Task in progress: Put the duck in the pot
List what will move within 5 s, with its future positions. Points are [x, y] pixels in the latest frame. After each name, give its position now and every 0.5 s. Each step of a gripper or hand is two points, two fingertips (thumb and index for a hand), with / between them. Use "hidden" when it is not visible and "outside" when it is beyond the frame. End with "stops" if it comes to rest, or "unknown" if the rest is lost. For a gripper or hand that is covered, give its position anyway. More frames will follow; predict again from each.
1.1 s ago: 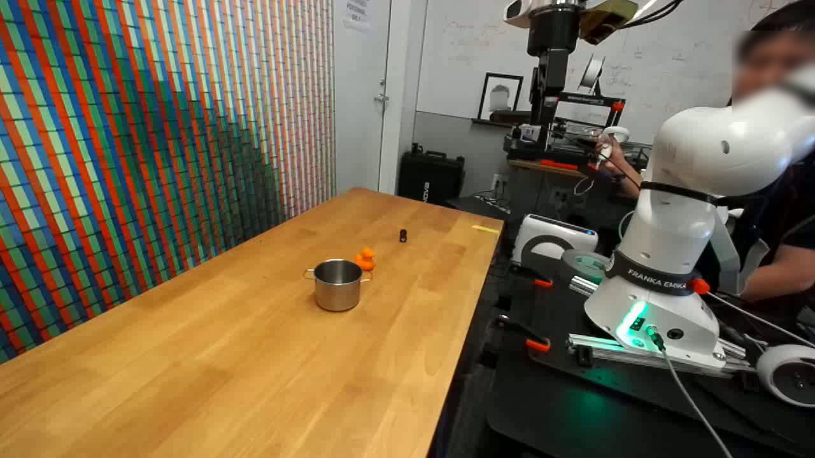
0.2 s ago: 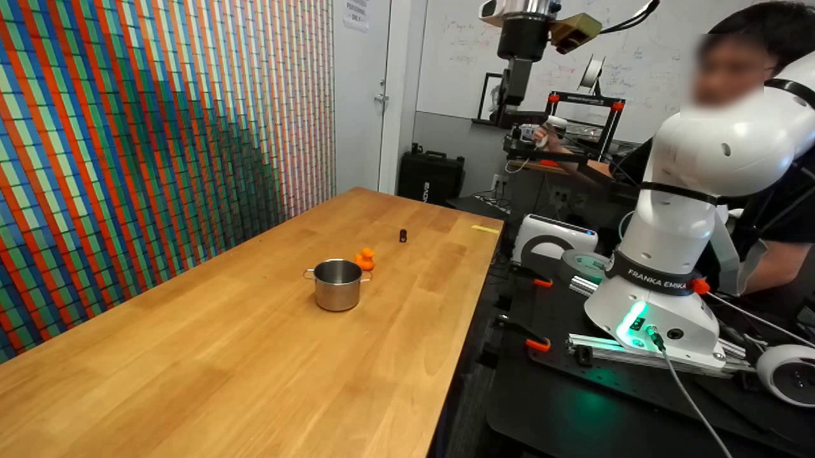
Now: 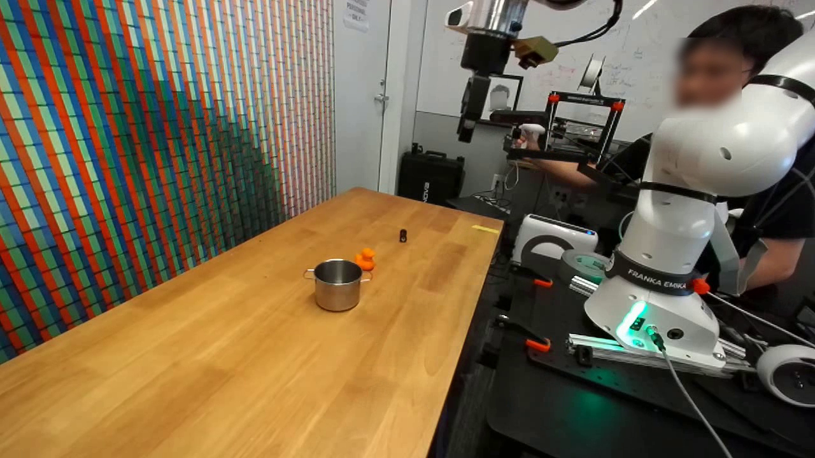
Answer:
orange rubber duck: [365, 260] [365, 260] [365, 260] [365, 260] [366, 260] [366, 260] [360, 256] [350, 248] [338, 282] hidden hidden
operator's hand: [523, 135]/[513, 142] [501, 152]/[492, 157] [495, 175]/[485, 182] [494, 184]/[483, 190] [489, 189]/[478, 193] [494, 184]/[483, 187] [512, 164]/[501, 167] [509, 166]/[497, 173] [506, 160]/[497, 167] [523, 135]/[513, 144] [557, 128]/[546, 132]
gripper: [461, 135]/[463, 142] [407, 169]/[403, 183] [387, 204]/[377, 220] [385, 237]/[374, 255] [376, 250]/[363, 270] [370, 258]/[363, 269] [362, 259]/[356, 268] [350, 247]/[344, 255] [361, 263]/[353, 276] [351, 233]/[339, 251] [381, 194]/[373, 210]

